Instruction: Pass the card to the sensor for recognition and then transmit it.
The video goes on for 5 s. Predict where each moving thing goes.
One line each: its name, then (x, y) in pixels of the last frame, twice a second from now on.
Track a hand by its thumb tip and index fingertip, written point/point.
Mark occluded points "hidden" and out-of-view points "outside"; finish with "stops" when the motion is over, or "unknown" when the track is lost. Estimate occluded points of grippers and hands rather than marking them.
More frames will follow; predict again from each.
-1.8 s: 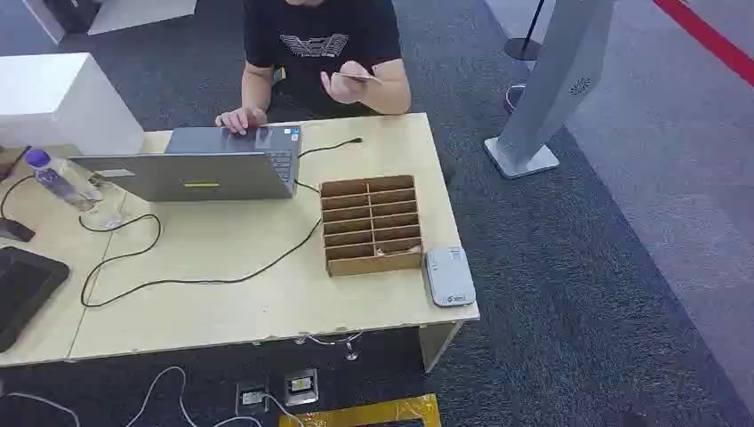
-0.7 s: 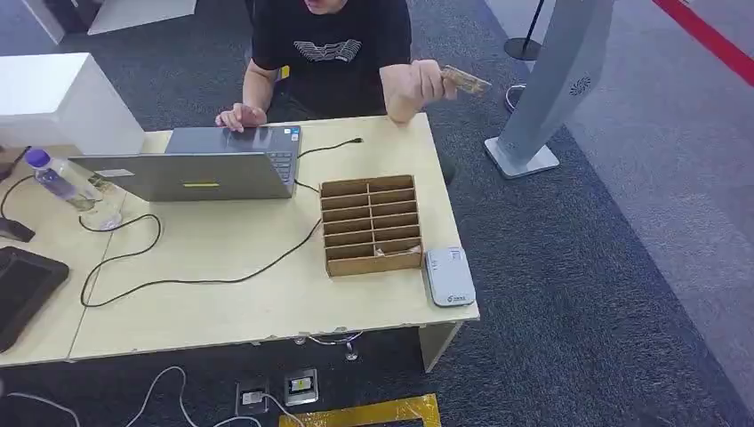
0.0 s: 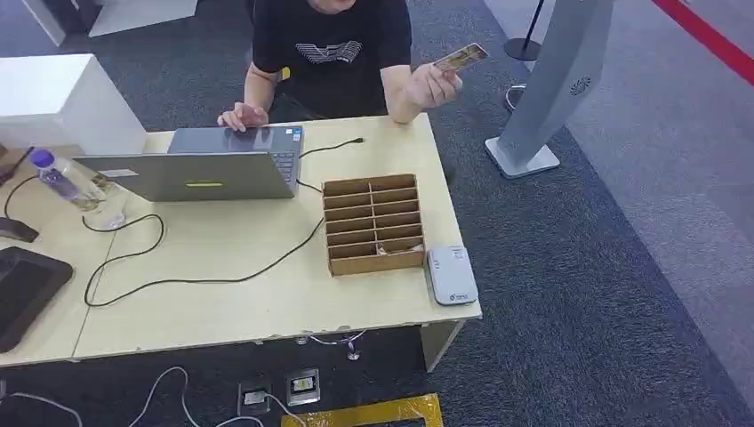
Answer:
yellow printed card: (461, 59) (449, 64) (448, 64) (447, 64) (458, 67) (478, 75) (516, 93) (517, 96) hidden hidden hidden
robot hand: outside outside outside outside outside (533, 58)/(542, 27) (522, 94)/(526, 65) (519, 98)/(517, 82) (512, 126)/(513, 114) (512, 164)/(518, 155) (519, 197)/(524, 189)
human hand on the right: (441, 65)/(458, 80) (429, 64)/(450, 81) (430, 63)/(452, 79) (431, 63)/(454, 77) (444, 66)/(464, 79) (466, 76)/(483, 90) (508, 104)/(524, 127) (509, 106)/(524, 132) (414, 98)/(418, 117) (318, 93)/(312, 103) (316, 97)/(311, 109)

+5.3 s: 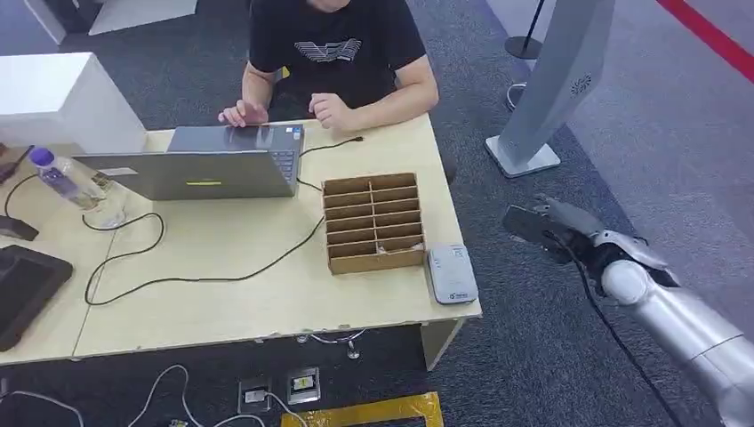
yellow printed card: hidden hidden hidden hidden hidden hidden hidden hidden hidden (429, 126) (411, 127)
robot hand: (517, 217)/(523, 209) (494, 238)/(498, 230) (473, 244)/(478, 235) (470, 247)/(475, 238) (469, 248)/(474, 239) (461, 251)/(467, 242) (470, 235)/(475, 226) (495, 193)/(500, 185) (470, 161)/(472, 152) (432, 131)/(431, 120) (417, 134)/(418, 122)
human hand on the right: (316, 97)/(310, 109) (317, 98)/(311, 110) (317, 98)/(312, 110) (318, 98)/(312, 110) (317, 98)/(311, 110) (317, 98)/(311, 110) (318, 97)/(312, 110) (324, 94)/(319, 109) (369, 108)/(360, 129) (423, 126)/(409, 156) (407, 123)/(402, 145)

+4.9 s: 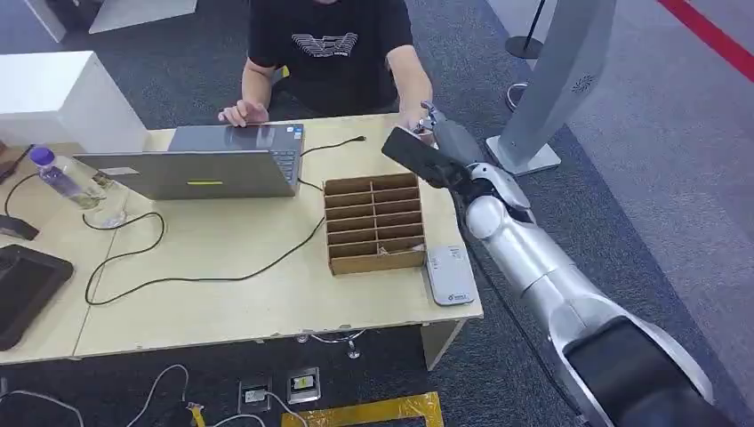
yellow printed card: (411, 127) (412, 124) (368, 150) (367, 152) stops
robot hand: (417, 133)/(417, 123) (418, 137)/(419, 121) (437, 145)/(447, 116) (448, 183)/(457, 138) (460, 222)/(467, 159) (465, 255)/(470, 180) (446, 270)/(449, 198) (434, 275)/(439, 205) (422, 280)/(431, 210) (411, 284)/(416, 218) (408, 280)/(411, 217)
human hand on the left: (259, 116)/(244, 125) (258, 116)/(243, 125) (258, 116)/(243, 125) outside outside outside (313, 118)/(303, 124) (292, 93)/(282, 100) (270, 69)/(262, 77) (275, 79)/(267, 88) (288, 94)/(277, 106)
human hand on the right: (408, 124)/(402, 146) (406, 120)/(403, 140) (359, 142)/(356, 153) (359, 145)/(356, 158) (359, 148)/(357, 162) (362, 151)/(359, 165) (373, 152)/(371, 166) (351, 119)/(347, 132) (329, 88)/(324, 100) (343, 95)/(340, 106) (355, 95)/(356, 107)

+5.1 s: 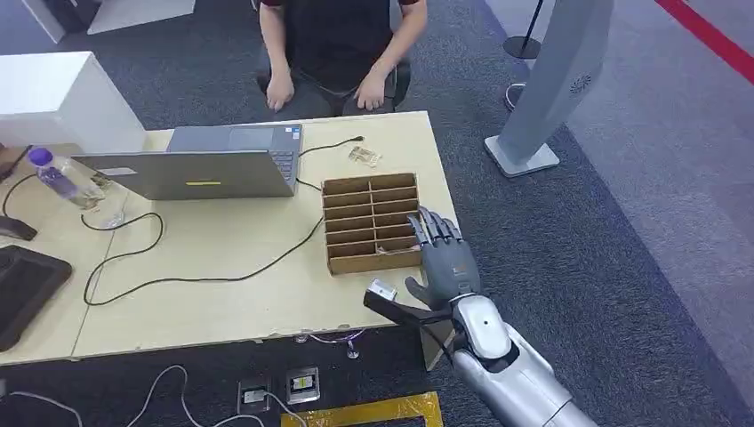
pale thin card: (399, 250) (399, 250) (399, 250) (399, 250) (399, 250) (399, 250) (398, 248) (398, 248) (397, 250) (417, 167) (419, 139)
robot hand: (408, 280)/(410, 217) (410, 278)/(407, 217) (408, 277)/(402, 216) (405, 279)/(401, 220) (404, 272)/(403, 215) (402, 264)/(404, 213) (396, 252)/(402, 224) (394, 247)/(402, 230) (394, 249)/(403, 233) (408, 172)/(414, 159) (412, 142)/(417, 128)
human hand on the left: (291, 97)/(279, 110) (289, 99)/(275, 111) (273, 88)/(260, 96) (266, 80)/(252, 86) (265, 82)/(251, 88) (263, 85)/(249, 91) (261, 95)/(244, 99) (253, 102)/(236, 105) (239, 106)/(226, 111) stops
human hand on the right: (357, 96)/(359, 107) (353, 101)/(356, 113) (328, 105)/(328, 115) (296, 99)/(300, 113) (312, 105)/(316, 116) (324, 109)/(328, 119) (326, 104)/(327, 116) (339, 111)/(338, 123) (359, 127)/(358, 139) (362, 128)/(361, 140) (372, 125)/(371, 141)

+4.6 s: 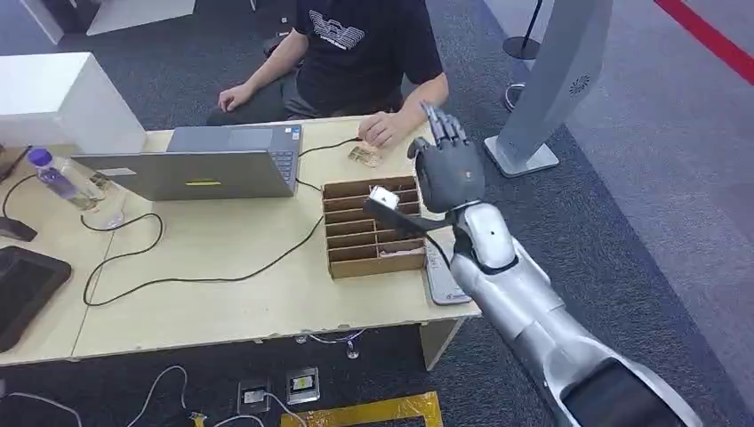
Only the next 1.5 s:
pale thin card: (422, 146) (418, 137) (415, 127) (411, 118)
robot hand: (411, 153)/(417, 140) (412, 139)/(417, 125) (413, 125)/(417, 110) (413, 111)/(417, 94)
human hand on the right: (362, 127)/(360, 139) (374, 124)/(373, 142) (387, 120)/(386, 145) (399, 117)/(399, 147)

